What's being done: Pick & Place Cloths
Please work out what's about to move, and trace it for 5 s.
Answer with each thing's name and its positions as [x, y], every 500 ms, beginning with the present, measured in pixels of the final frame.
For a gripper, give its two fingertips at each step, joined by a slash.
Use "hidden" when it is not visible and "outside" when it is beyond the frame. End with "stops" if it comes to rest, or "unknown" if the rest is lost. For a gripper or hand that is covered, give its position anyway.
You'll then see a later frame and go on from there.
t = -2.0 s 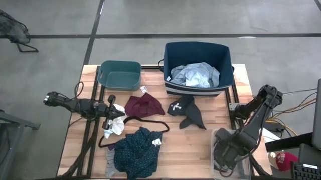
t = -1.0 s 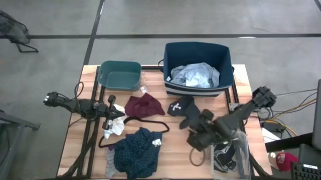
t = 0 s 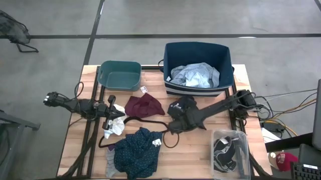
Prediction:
black baseball cap: [187, 112] [187, 113] [187, 113] [187, 114] [187, 116] [193, 129] [215, 146] [228, 152] [231, 153] stops
robot's right gripper: [178, 113]/[182, 105] [179, 113]/[183, 106] [181, 117]/[184, 112] [180, 117]/[181, 117] [182, 119]/[182, 119] [192, 132]/[192, 132] [217, 147]/[217, 147] [232, 149]/[233, 149] [230, 151]/[232, 148] [224, 161]/[227, 155] [204, 142]/[205, 137]

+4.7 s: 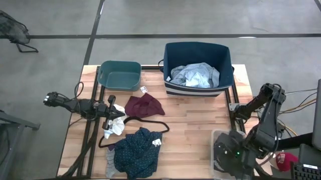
maroon cloth: [144, 106] [144, 106] [144, 106] [144, 106] [144, 106] [144, 106] [144, 106] [145, 106] [152, 104] [158, 109] [164, 119]
robot's left gripper: [125, 115]/[125, 115] [125, 114]/[125, 115] [125, 114]/[125, 115] [125, 114]/[125, 115] [115, 104]/[115, 104] [131, 107]/[131, 112] [135, 104]/[137, 114] [137, 106]/[139, 114] [144, 111]/[144, 111] [154, 111]/[154, 111] [160, 110]/[160, 110]
robot's right gripper: [218, 156]/[220, 150] [194, 138]/[194, 136] [177, 137]/[177, 137] [185, 124]/[185, 124] [190, 123]/[190, 123] [188, 123]/[188, 123] [188, 123]/[188, 123] [188, 123]/[188, 123] [188, 123]/[188, 123] [188, 124]/[188, 124] [187, 126]/[187, 126]

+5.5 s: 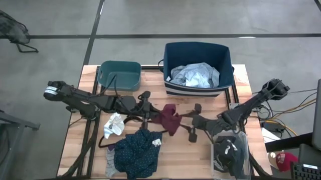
maroon cloth: [168, 119] [167, 120] [166, 122] [180, 123] [203, 128] [222, 143] [229, 156] [227, 157] [223, 155] stops
clear plastic bin: [230, 154] [230, 154] [230, 154] [230, 154] [230, 154] [230, 154] [230, 154] [227, 154] [223, 153] stops
robot's left gripper: [162, 111]/[162, 112] [166, 118]/[166, 118] [166, 120]/[166, 121] [163, 121]/[162, 124] [161, 121]/[160, 127] stops
robot's right gripper: [178, 124]/[179, 116] [165, 128]/[169, 114] [163, 121]/[163, 119] [178, 123]/[178, 122] [203, 126]/[203, 125] [223, 144]/[223, 144] [225, 149]/[226, 149] [225, 157]/[225, 157] [216, 155]/[219, 151] [219, 150]/[223, 146] [196, 138]/[197, 136]

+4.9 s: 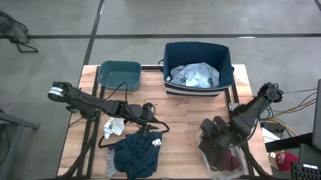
dark blue dotted shirt: [138, 153] [138, 153] [138, 153] [138, 153] [138, 153] [138, 153] [138, 153] [139, 152] [139, 150] [141, 139] [148, 119]
clear plastic bin: [222, 153] [222, 153] [228, 154] stops
robot's left gripper: [159, 122]/[159, 128] [159, 122]/[158, 128] [159, 122]/[158, 128] [153, 137]/[151, 142] [142, 154]/[140, 161] [142, 151]/[140, 163] [143, 150]/[142, 162] [143, 153]/[143, 154] [146, 147]/[146, 149] [146, 124]/[146, 125] [149, 101]/[149, 102]
robot's right gripper: [201, 137]/[203, 134] [194, 138]/[194, 138] [201, 134]/[201, 134] [186, 124]/[186, 124] [184, 123]/[184, 123] [183, 122]/[183, 122] [183, 122]/[183, 122] [182, 121]/[182, 121] [177, 123]/[177, 123] [174, 126]/[174, 126] [170, 126]/[171, 123]

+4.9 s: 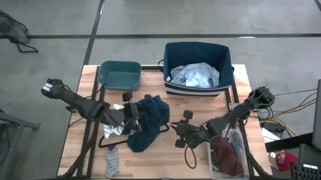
dark blue dotted shirt: [147, 122] [152, 107] [157, 111] [162, 113] [168, 111] [181, 86] [186, 78] [186, 82] [186, 82] [186, 83] [185, 85]
robot's left gripper: [149, 104]/[149, 106] [147, 89]/[147, 91] [154, 93]/[155, 95] [157, 96]/[158, 98] [164, 94]/[165, 96] [162, 91]/[164, 97] [158, 95]/[160, 101] [157, 102]/[158, 108] [158, 109]/[159, 116] [159, 117]/[160, 123] [156, 120]/[157, 126]
robot's right gripper: [170, 125]/[171, 124] [165, 130]/[168, 120] [158, 121]/[162, 110] [157, 117]/[157, 116] [168, 107]/[168, 107] [191, 71]/[191, 71] [206, 42]/[206, 42] [205, 44]/[205, 44] [204, 49]/[209, 45] [212, 54]/[221, 50] [206, 66]/[212, 61]

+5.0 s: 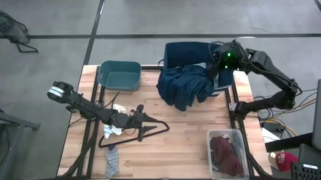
dark blue dotted shirt: [185, 85] [185, 85] [185, 85] [185, 85] [185, 84] [187, 82] [195, 68] [197, 70] [197, 72] [196, 74] [195, 75]
robot's left gripper: [156, 120]/[157, 126] [155, 121]/[155, 127] [155, 121]/[155, 127] [155, 121]/[155, 127] [155, 121]/[155, 127] [155, 121]/[155, 127] [155, 121]/[155, 127] [155, 121]/[155, 127] [155, 123]/[155, 129] [140, 114]/[141, 120] [135, 114]/[136, 120]
robot's right gripper: [206, 66]/[212, 61] [191, 99]/[193, 90] [183, 113]/[183, 109] [182, 106]/[181, 103] [182, 95]/[182, 95] [185, 84]/[185, 84] [213, 52]/[213, 52] [199, 61]/[200, 60] [199, 72]/[204, 67] [194, 79]/[200, 71] [193, 97]/[193, 96]

